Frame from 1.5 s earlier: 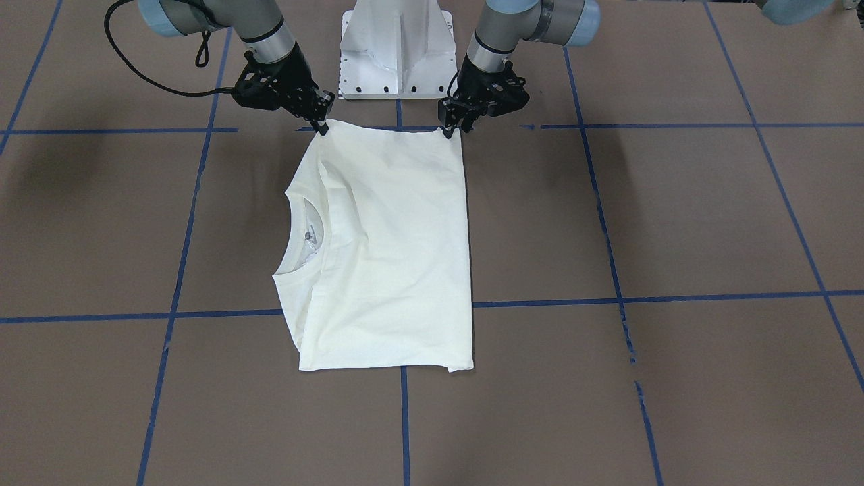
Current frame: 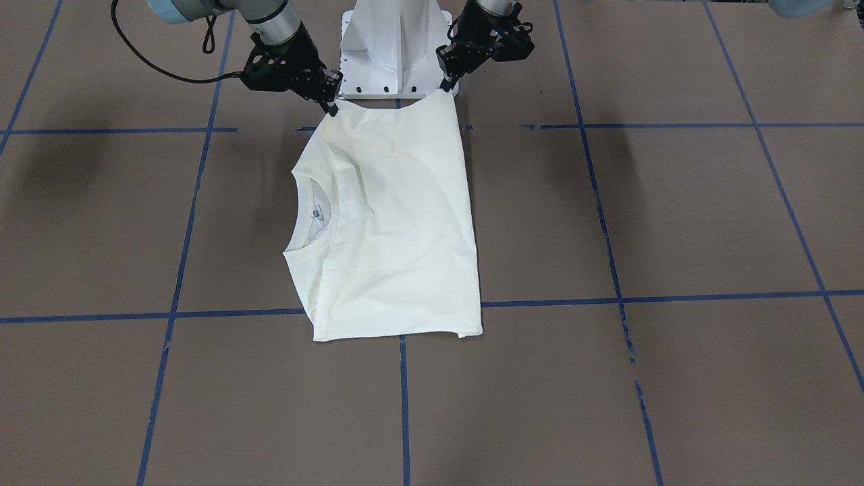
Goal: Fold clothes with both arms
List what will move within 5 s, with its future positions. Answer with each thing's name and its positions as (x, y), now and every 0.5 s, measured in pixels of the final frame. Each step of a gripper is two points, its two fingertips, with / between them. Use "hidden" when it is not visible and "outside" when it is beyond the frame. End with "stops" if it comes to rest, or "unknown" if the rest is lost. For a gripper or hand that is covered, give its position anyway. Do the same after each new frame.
white T-shirt: (391, 223) (389, 205) (388, 191) (390, 217) (393, 243) (395, 255) stops
robot's left gripper: (445, 91)/(445, 91) (443, 61)/(443, 61) (442, 79)/(441, 79) (458, 179)/(457, 179) (468, 241)/(467, 241) (484, 269)/(479, 270) (513, 250)/(507, 250) (493, 247)/(493, 247) (458, 242)/(457, 242) (454, 205)/(454, 205) (451, 174)/(451, 174)
robot's right gripper: (334, 115)/(333, 115) (321, 83)/(319, 83) (308, 116)/(306, 116) (304, 213)/(302, 212) (317, 267)/(315, 266) (324, 283)/(322, 282) (330, 286)/(328, 285) stops

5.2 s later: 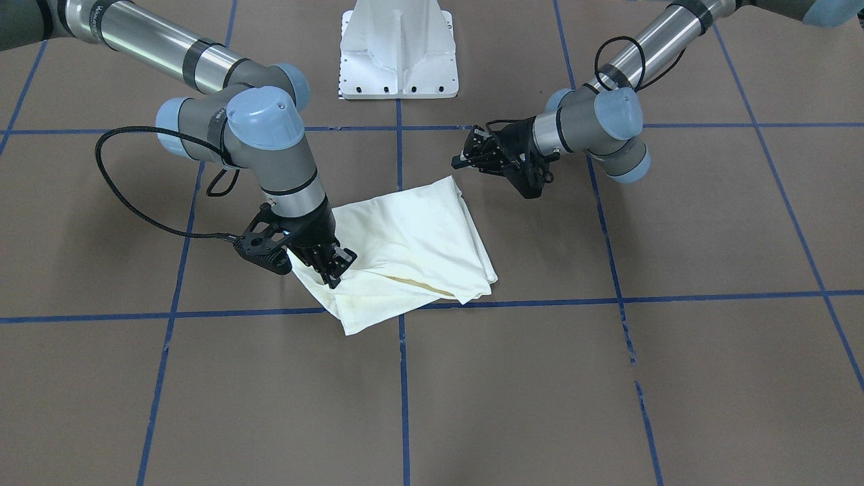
robot's left gripper: (453, 164)/(452, 164) (471, 181)/(471, 181) (452, 219)/(452, 218) (450, 223)/(450, 223) (468, 224)/(467, 224) (480, 227)/(480, 227) (541, 250)/(541, 250) (718, 265)/(718, 265) outside outside outside
robot's right gripper: (334, 286)/(333, 285) (328, 299)/(319, 294) (342, 285)/(309, 274) (370, 248)/(351, 244) (369, 267)/(369, 267) (333, 343)/(333, 343) (233, 364)/(233, 364) (33, 308)/(33, 308) outside outside outside

